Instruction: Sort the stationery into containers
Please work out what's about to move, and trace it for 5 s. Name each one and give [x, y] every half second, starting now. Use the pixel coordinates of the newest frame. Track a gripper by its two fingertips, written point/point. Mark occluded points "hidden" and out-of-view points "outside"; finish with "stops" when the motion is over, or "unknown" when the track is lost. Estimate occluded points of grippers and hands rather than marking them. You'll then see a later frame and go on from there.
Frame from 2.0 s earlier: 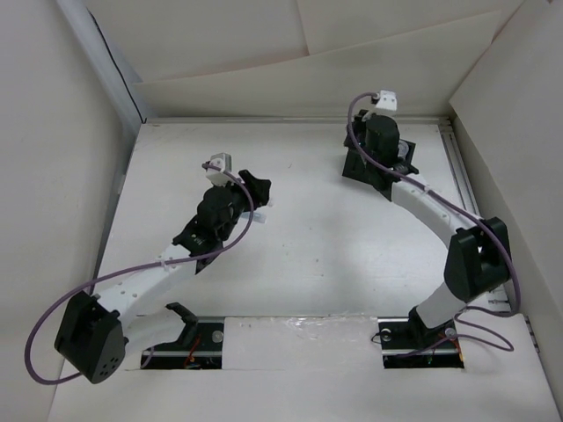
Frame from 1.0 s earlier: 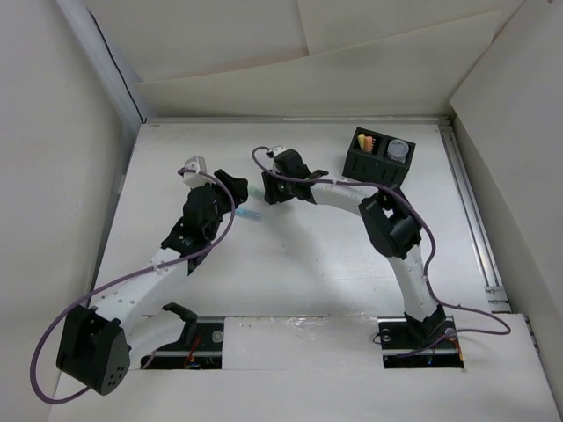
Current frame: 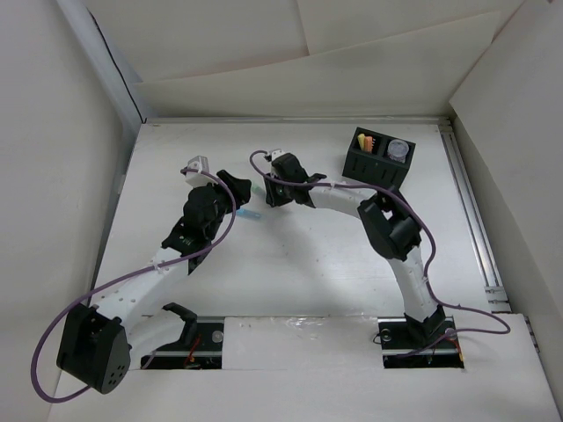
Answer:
green highlighter: [263, 194] [267, 190] [271, 189] [270, 193] [266, 193] [266, 193] [271, 187] [298, 162] [343, 123] [359, 124] [363, 131]
robot's left gripper: [235, 186]/[248, 180] [236, 187]/[249, 181] [237, 192]/[252, 184] [253, 193]/[262, 185] [255, 186]/[262, 181] [258, 183]/[262, 180] [263, 184]/[266, 181] [295, 147]/[299, 145] [342, 112]/[347, 111] [354, 112]/[359, 112] [361, 122]/[367, 122]
robot's right gripper: [268, 201]/[273, 200] [275, 197]/[281, 196] [281, 201]/[286, 199] [278, 202]/[283, 201] [272, 202]/[277, 201] [274, 204]/[278, 202] [271, 204]/[287, 198] [332, 168]/[351, 170] [385, 173]/[385, 173] [389, 174]/[389, 174] [391, 173]/[391, 173]

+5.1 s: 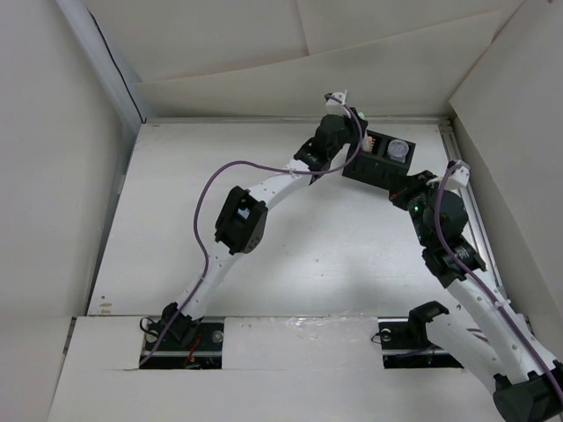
green highlighter: [363, 133] hidden [373, 152] stops
robot's left gripper: [360, 121]/[366, 122] [352, 131]/[366, 132] [321, 121]/[330, 120] [259, 190]/[267, 187] [231, 204]/[245, 198] [214, 201]/[224, 194] [217, 208]/[230, 200] [219, 211]/[231, 202] [233, 214]/[244, 206] [244, 210]/[253, 201] [248, 206]/[254, 200]
robot's right gripper: [391, 173]/[391, 173] [384, 174]/[390, 177] [357, 183]/[357, 183] [272, 216]/[288, 211] [261, 221]/[274, 216] [256, 218]/[266, 213] [251, 221]/[262, 216] [257, 219]/[261, 217] [266, 222]/[271, 220] stops

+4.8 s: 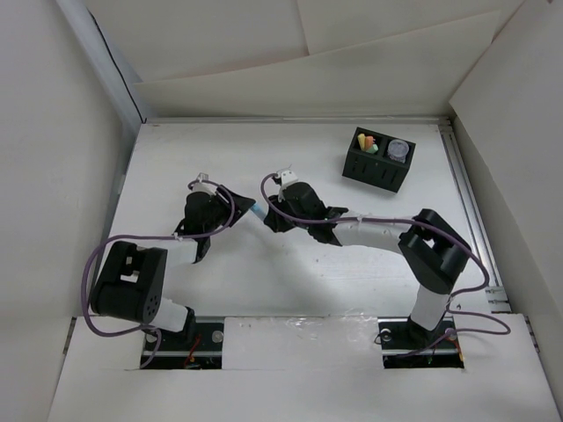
blue highlighter: [260, 214] [258, 212] [264, 202] [301, 160] [353, 122] [360, 127] [360, 128] [356, 133] hidden [369, 149] [369, 149]
robot's left gripper: [247, 207]/[253, 200] [251, 202]/[254, 198] [252, 198]/[255, 194] [294, 137]/[298, 135] [351, 105]/[357, 104] [354, 111]/[360, 110] [354, 114]/[360, 113] [352, 120]/[358, 120] [349, 127]/[378, 129] [314, 98]/[345, 92] [269, 179]/[299, 173]
robot's right gripper: [265, 221]/[270, 219] [262, 221]/[266, 219] [260, 217]/[277, 210] [336, 179]/[343, 180] [371, 183]/[373, 184] [381, 182]/[384, 184] [377, 184]/[380, 186] [376, 186]/[379, 187] [376, 185]/[381, 187] [368, 181]/[390, 191] [357, 186]/[381, 195]

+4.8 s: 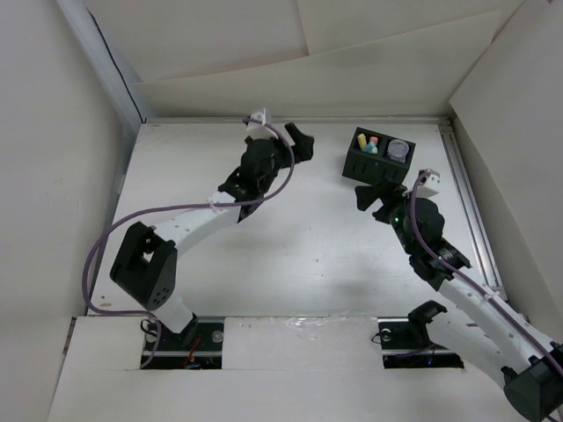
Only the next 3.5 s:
robot's left gripper: [283, 144]/[313, 137] [263, 190]/[291, 186] [256, 189]/[285, 188] [252, 196]/[282, 193] [249, 192]/[280, 191] stops
robot's right gripper: [358, 186]/[381, 195] [357, 187]/[381, 196] [355, 188]/[381, 198] [367, 192]/[367, 192] [358, 185]/[376, 192] stops

